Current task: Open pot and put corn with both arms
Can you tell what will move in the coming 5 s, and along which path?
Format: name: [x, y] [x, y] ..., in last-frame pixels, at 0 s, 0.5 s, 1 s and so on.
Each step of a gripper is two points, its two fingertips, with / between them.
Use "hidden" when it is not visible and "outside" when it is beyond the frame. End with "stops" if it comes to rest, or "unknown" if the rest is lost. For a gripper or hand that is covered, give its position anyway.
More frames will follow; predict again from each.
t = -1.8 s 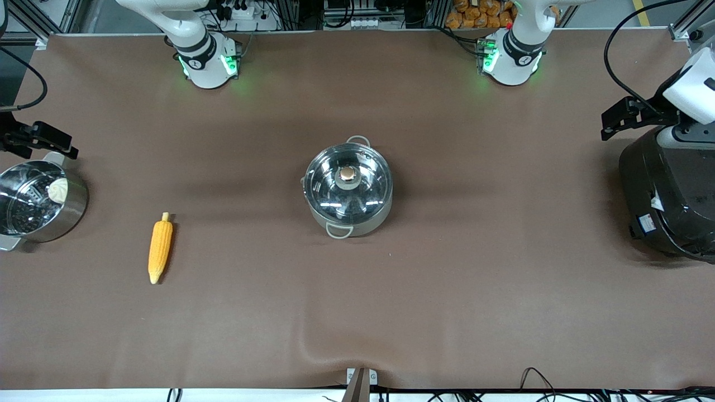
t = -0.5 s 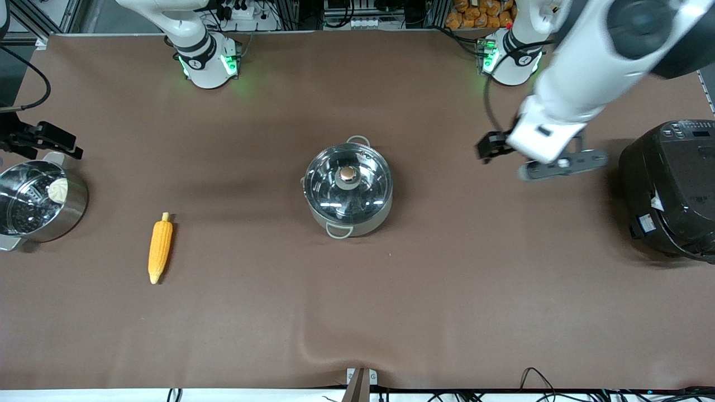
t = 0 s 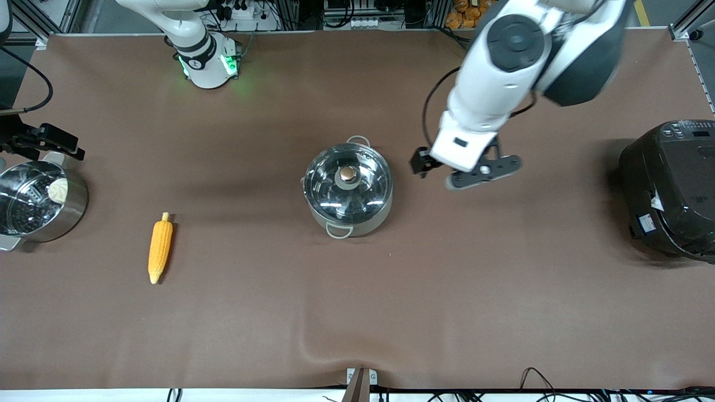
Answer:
glass pot lid with knob: [349, 183] [349, 183] [349, 183] [349, 183] [349, 183] [349, 183] [349, 183] [351, 182] [352, 182] [396, 179] [474, 192]
robot's left gripper: [423, 174]/[462, 163] [375, 181]/[409, 168] [350, 185]/[383, 172] [335, 188]/[366, 175] [332, 186]/[362, 173] [333, 185]/[359, 173] [333, 182]/[355, 172] [338, 180]/[353, 173] [340, 178]/[355, 170] [376, 163]/[394, 155] [474, 185]/[494, 178]
robot's right gripper: [40, 157]/[82, 156] [53, 171]/[93, 170] [75, 194]/[112, 194] [91, 207]/[126, 207] [98, 215]/[132, 214] [99, 221]/[132, 220] [103, 225]/[135, 224] [107, 229]/[139, 228] [110, 232]/[142, 231] [113, 235]/[144, 233] [115, 238]/[146, 236]

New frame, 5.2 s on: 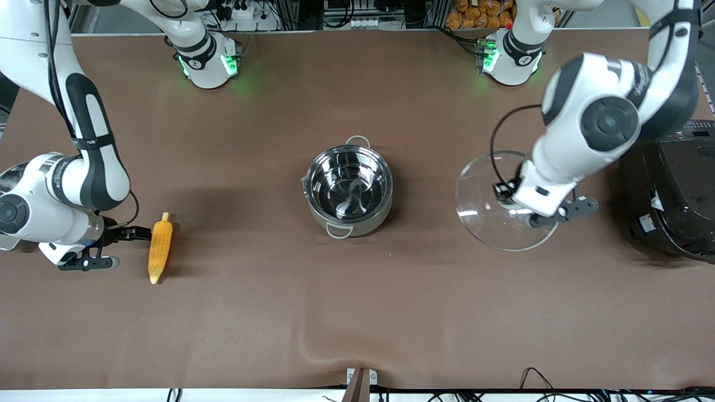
glass pot lid with knob: [508, 201] [508, 214] [497, 217] [493, 217] stops
yellow corn cob: [160, 248] [160, 248] [158, 248] [158, 248] [151, 259] [194, 247] [235, 234] [234, 234] [236, 233] [276, 220] [306, 202]
robot's left gripper: [502, 197]/[521, 191] [506, 211]/[523, 207] [492, 214]/[508, 210] [489, 213]/[504, 209] [486, 211]/[501, 208] [482, 214]/[509, 207] [505, 215]/[540, 206] [542, 200]/[581, 188] [553, 178]/[594, 166] [555, 169]/[598, 159] [570, 162]/[614, 154]
robot's right gripper: [117, 239]/[148, 238] [129, 243]/[159, 241] [138, 243]/[167, 241] [147, 243]/[168, 241] [144, 257]/[159, 252] [182, 243]/[194, 235] [225, 227]/[235, 218] [222, 228]/[233, 218] [224, 227]/[234, 218] [259, 214]/[269, 204] [295, 194]/[305, 185]

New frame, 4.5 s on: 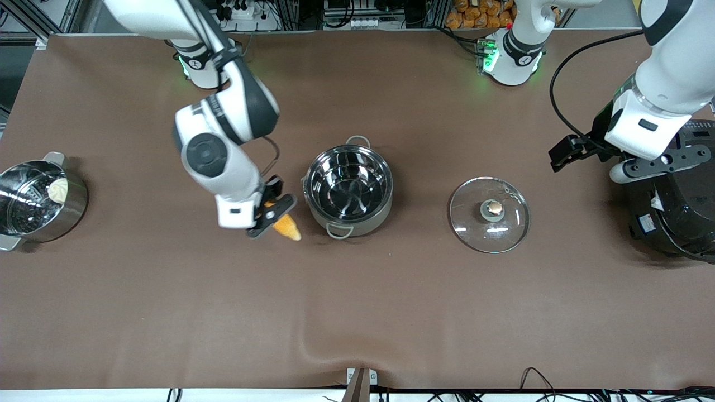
yellow corn cob: [278, 219] [308, 201] [336, 184] [340, 185] [345, 185] stops
robot's left gripper: [555, 168]/[598, 159] [571, 162]/[615, 154] [576, 159]/[622, 152] [577, 158]/[623, 152] [578, 157]/[625, 153] [577, 154]/[625, 154] [576, 151]/[624, 152] [573, 144]/[621, 145] [577, 140]/[625, 141] [592, 140]/[641, 139] [596, 139]/[645, 140]
robot's right gripper: [262, 212]/[272, 203] [298, 193]/[307, 184] [323, 182]/[332, 173] [337, 184]/[345, 175] [336, 189]/[353, 172] [281, 206]/[311, 187] [161, 231]/[199, 213] [73, 190]/[119, 179] [29, 145]/[75, 141] [34, 139]/[79, 140] [32, 139]/[77, 139]

